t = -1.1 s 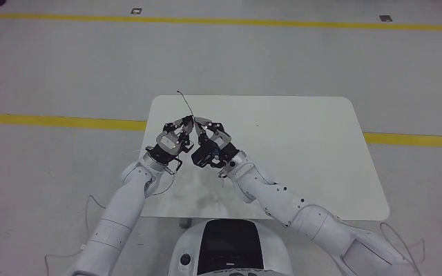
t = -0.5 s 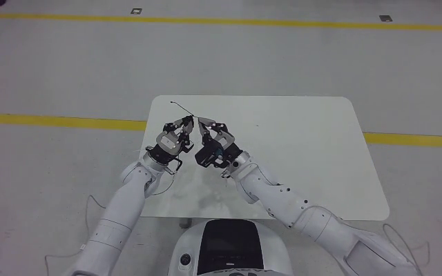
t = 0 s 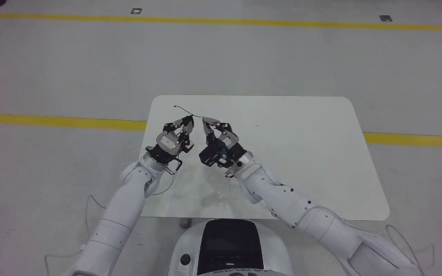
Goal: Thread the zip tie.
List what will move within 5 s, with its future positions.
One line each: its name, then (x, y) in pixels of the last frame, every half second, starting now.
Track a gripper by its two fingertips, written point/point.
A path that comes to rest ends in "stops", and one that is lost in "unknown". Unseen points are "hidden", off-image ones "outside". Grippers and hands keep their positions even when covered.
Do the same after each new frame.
black zip tie: (189, 112) (193, 115) (195, 115) (198, 115) (199, 115) (202, 117) (200, 121) (199, 126) (197, 129) stops
robot's right gripper: (203, 117)/(203, 117) (207, 116)/(208, 115) (210, 116)/(210, 115) (211, 117)/(211, 116) (212, 117)/(213, 116) (216, 117)/(216, 117) (218, 118)/(219, 118) (220, 119)/(221, 119) (227, 119)/(227, 119) (219, 131)/(244, 110) (233, 128)/(270, 107)

